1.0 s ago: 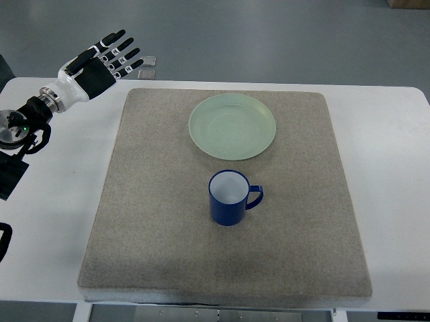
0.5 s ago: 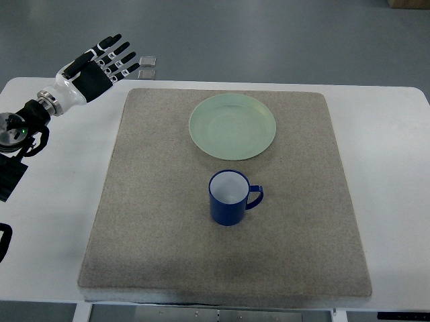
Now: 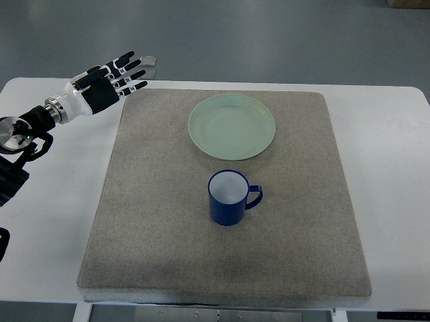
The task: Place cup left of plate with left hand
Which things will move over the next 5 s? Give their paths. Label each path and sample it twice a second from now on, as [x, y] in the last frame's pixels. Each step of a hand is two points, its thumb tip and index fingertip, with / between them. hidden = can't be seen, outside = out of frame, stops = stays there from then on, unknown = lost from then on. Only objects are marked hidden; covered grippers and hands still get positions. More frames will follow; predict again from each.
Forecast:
blue mug with white interior: [231, 197] [231, 197] [231, 197] [231, 197] [231, 198] [232, 200] [233, 202] [233, 204] [218, 159] [152, 102] [129, 111]
black and white robot hand: [106, 70]/[133, 52] [148, 111]/[178, 75] [198, 161]/[212, 116] [197, 191]/[215, 141] [206, 211]/[229, 159] [218, 217]/[241, 169] [230, 222]/[253, 179] [232, 219]/[253, 182] [219, 173]/[236, 136] [158, 109]/[165, 75] [136, 113]/[137, 86]

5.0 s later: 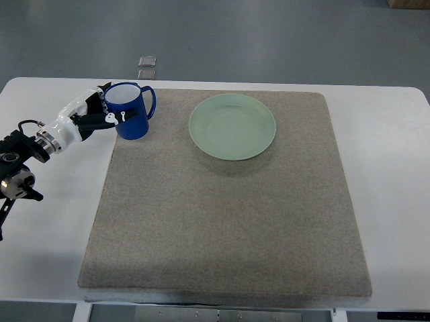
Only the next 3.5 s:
blue mug with white interior: [129, 111] [140, 117] [141, 119] [140, 123] stops
black and white robot hand: [136, 113]/[137, 86] [148, 119]/[147, 93] [150, 122]/[148, 94] [149, 124]/[141, 85] [122, 88]/[113, 50] [85, 47]/[85, 13] [67, 40]/[86, 11] [54, 35]/[86, 9]

